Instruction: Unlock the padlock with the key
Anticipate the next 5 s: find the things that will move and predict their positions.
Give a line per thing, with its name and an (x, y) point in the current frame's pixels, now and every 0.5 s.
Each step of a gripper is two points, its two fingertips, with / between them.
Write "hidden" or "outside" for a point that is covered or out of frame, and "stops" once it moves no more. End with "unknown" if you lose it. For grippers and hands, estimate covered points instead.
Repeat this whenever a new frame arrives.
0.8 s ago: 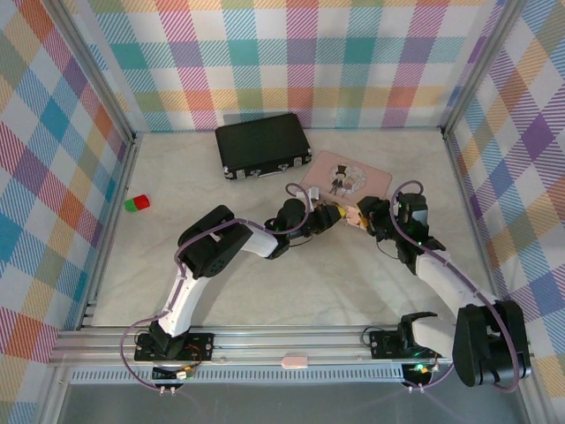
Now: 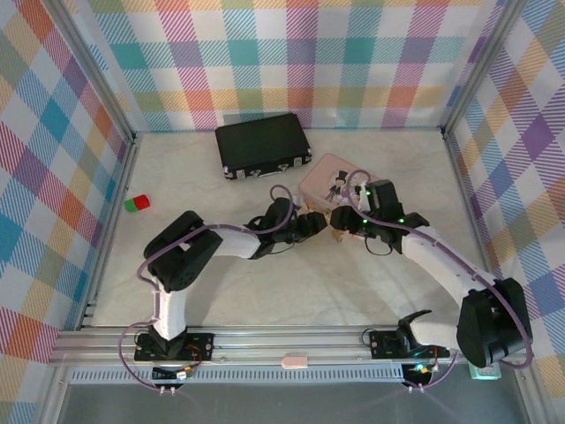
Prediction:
brass padlock with key: (336, 231) hidden hidden hidden hidden hidden (323, 216) (324, 217) (325, 222) stops
robot's left gripper: (316, 227)/(326, 221) (279, 210)/(288, 201) (272, 211)/(281, 202) (274, 209)/(282, 200) (276, 207)/(283, 198) (287, 214)/(294, 206) (315, 213)/(320, 206) (322, 208)/(324, 205) (325, 212)/(325, 212) (324, 211)/(324, 210) (318, 208)/(318, 208)
robot's right gripper: (333, 219)/(348, 222) (318, 241)/(333, 237) (328, 238)/(339, 233) (327, 237)/(337, 233) (327, 236)/(338, 232) (327, 233)/(330, 232) (324, 232)/(326, 231) (323, 232)/(326, 232) (325, 235)/(327, 234) (327, 212)/(343, 211) (342, 203)/(357, 209)

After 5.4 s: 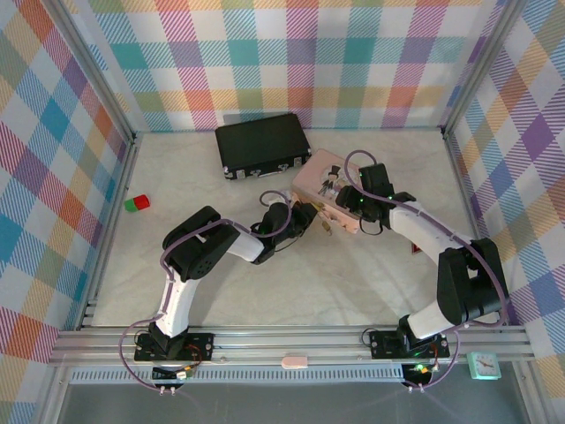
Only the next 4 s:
brass padlock with key: (324, 223) (319, 219) (311, 226) (301, 238) (295, 245) stops
robot's left gripper: (315, 207)/(316, 207) (308, 203)/(308, 203) (296, 205)/(297, 204) (293, 228)/(293, 228) (275, 231)/(287, 223) (212, 199)/(236, 190) (164, 212)/(190, 204) (174, 219)/(200, 214) (173, 213)/(203, 208)
robot's right gripper: (344, 200)/(358, 207) (346, 197)/(359, 206) (349, 196)/(363, 205) (358, 192)/(381, 200) (389, 203)/(413, 210) (388, 210)/(412, 215) (384, 200)/(413, 205) stops

